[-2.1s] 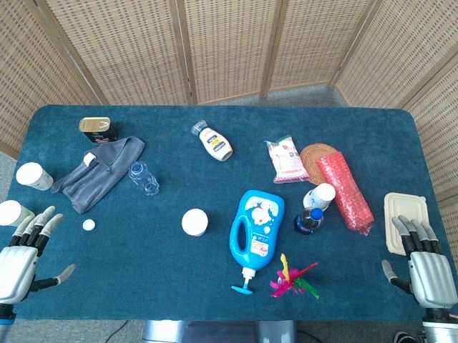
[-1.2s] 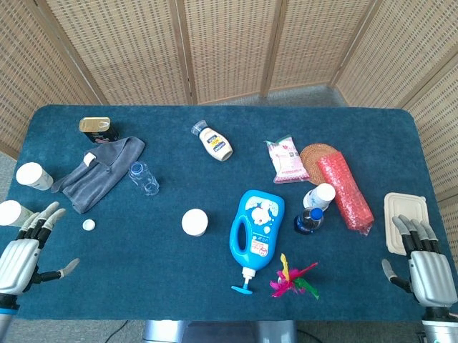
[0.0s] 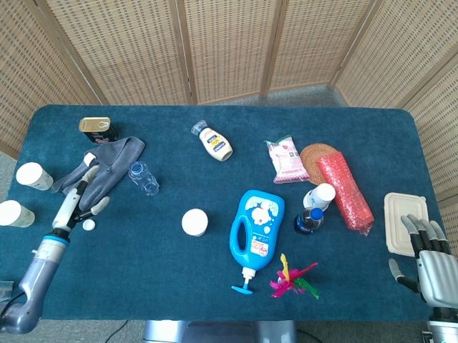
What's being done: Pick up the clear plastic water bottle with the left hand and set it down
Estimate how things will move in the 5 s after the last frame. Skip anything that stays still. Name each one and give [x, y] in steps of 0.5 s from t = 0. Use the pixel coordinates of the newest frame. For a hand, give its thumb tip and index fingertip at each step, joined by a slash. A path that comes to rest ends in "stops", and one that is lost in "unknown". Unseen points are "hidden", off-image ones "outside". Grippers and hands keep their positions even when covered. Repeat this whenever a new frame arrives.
clear plastic water bottle: [145, 179] [145, 179] [145, 179] [145, 179] [148, 179] [147, 181] [144, 181] [136, 179] [137, 187] [149, 188] [157, 190]
left robot hand: [108, 198]/[98, 166] [126, 192]/[119, 163] [135, 188]/[130, 159] [143, 185]/[138, 156] [151, 186]/[148, 158] [151, 187]/[148, 163] [147, 187]/[148, 168] [139, 190]/[147, 169] [140, 197]/[152, 178] [151, 197]/[165, 181] [158, 197]/[173, 184]
right robot hand: [391, 259]/[402, 217] [395, 260]/[408, 217] [398, 260]/[411, 217] [400, 262]/[414, 218] [403, 262]/[417, 218] [404, 260]/[420, 217] [403, 259]/[420, 216] [402, 259]/[417, 216] [403, 261]/[420, 218] [408, 262]/[427, 220] [410, 263]/[431, 220]

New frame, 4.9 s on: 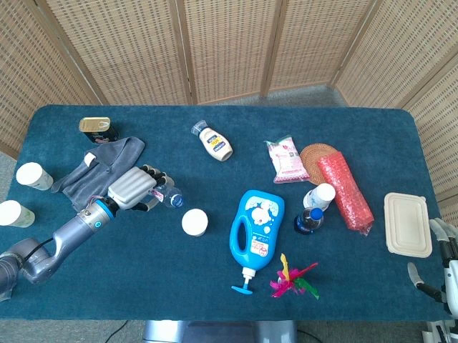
clear plastic water bottle: [157, 190] [156, 191] [163, 191] [167, 189] [171, 186] [174, 185] [172, 184] [172, 183] [175, 190] [167, 190] [148, 186]
left robot hand: [159, 197]/[173, 184] [156, 198]/[171, 184] [162, 198]/[176, 186] [166, 198]/[180, 189] [171, 194]/[185, 187] [174, 194]/[187, 188] [172, 194]/[186, 188] [172, 193]/[186, 187] [173, 197]/[187, 187] [168, 197]/[181, 181] [152, 194]/[160, 172]
right robot hand: [410, 263]/[431, 220] [409, 264]/[430, 222] [411, 265]/[433, 224] [415, 267]/[437, 225] [418, 267]/[441, 227] [419, 268]/[443, 227] [420, 268]/[444, 228] [420, 269]/[444, 228] [421, 269]/[446, 229] [419, 268]/[443, 227] [412, 265]/[434, 223]

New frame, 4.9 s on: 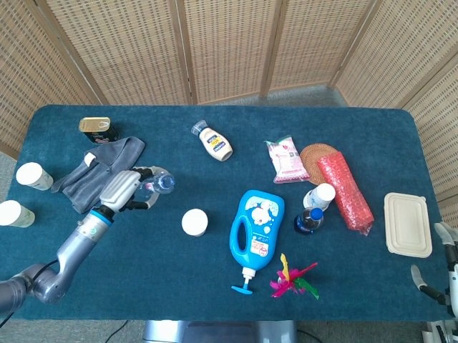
clear plastic water bottle: [152, 184] [136, 190] [131, 200] [128, 210] [131, 217] [130, 219] [129, 221] [127, 222] [127, 219] stops
left robot hand: [157, 194]/[166, 172] [137, 194]/[143, 173] [133, 205]/[139, 183] [130, 217]/[137, 193] [134, 224]/[140, 201] [132, 227]/[138, 202] [131, 229]/[137, 203] [130, 230]/[135, 202] [130, 227]/[132, 199] stops
right robot hand: [414, 266]/[436, 224] [406, 262]/[427, 221] [405, 263]/[426, 221] [405, 262]/[424, 220] [407, 262]/[428, 220] [408, 262]/[429, 220] [408, 262]/[430, 220] stops

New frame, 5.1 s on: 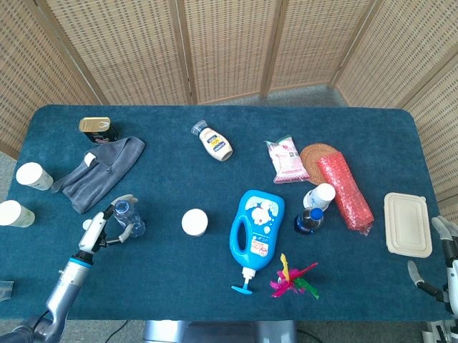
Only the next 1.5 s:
left robot hand: [132, 225]/[132, 196] [128, 226]/[130, 195] [120, 225]/[125, 190] [103, 223]/[109, 182]

